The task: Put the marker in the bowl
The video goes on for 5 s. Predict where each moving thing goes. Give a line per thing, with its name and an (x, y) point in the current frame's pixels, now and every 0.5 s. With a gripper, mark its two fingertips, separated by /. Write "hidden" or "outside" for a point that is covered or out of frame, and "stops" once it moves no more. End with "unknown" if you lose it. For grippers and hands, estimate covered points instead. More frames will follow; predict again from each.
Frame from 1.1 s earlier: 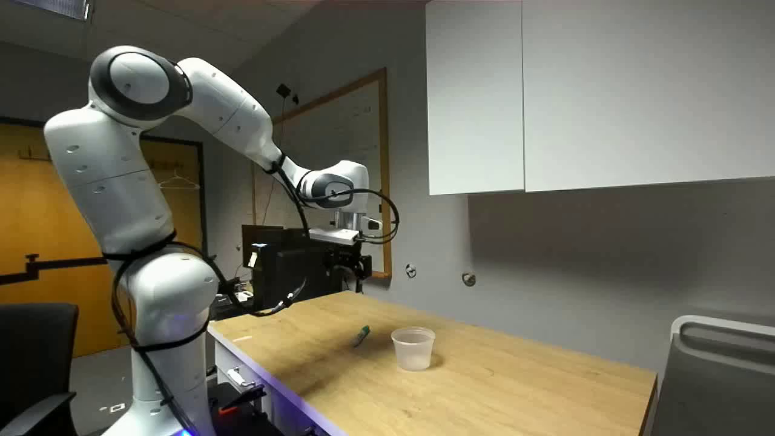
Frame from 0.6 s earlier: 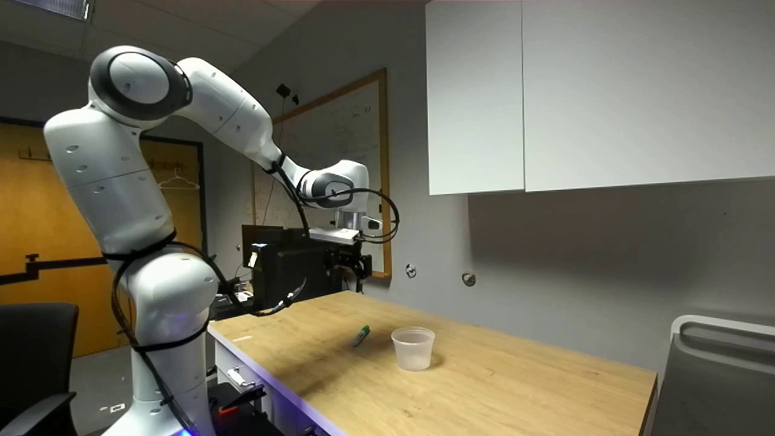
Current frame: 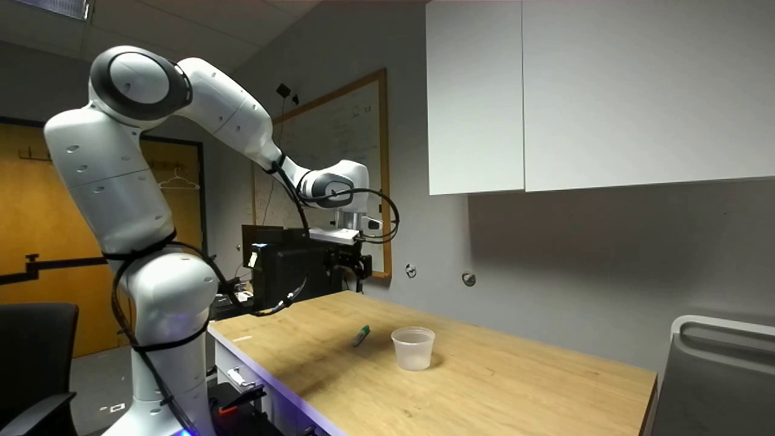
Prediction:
green-capped marker: (361, 337) (361, 337) (361, 337) (361, 337) (361, 337) (361, 336) (362, 335) (368, 331) (379, 312) (395, 292) (415, 289)
gripper: (359, 291)/(333, 285) (363, 290)/(338, 285) (369, 293)/(343, 291) (373, 307)/(348, 305) (375, 325)/(349, 321) (374, 337)/(353, 332) (369, 336)/(362, 334) (372, 334)/(366, 332) (387, 310)/(382, 309) (401, 287)/(397, 286) (424, 287)/(421, 286)

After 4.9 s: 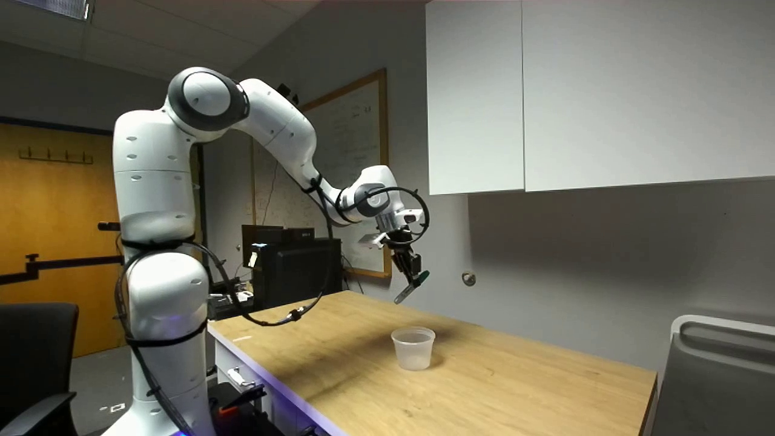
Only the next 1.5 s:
green-capped marker: (412, 287) (423, 295) (417, 311) (423, 328)
gripper: (418, 286)/(415, 285) (430, 294)/(427, 293) (423, 311)/(421, 310) (422, 319)/(417, 316)

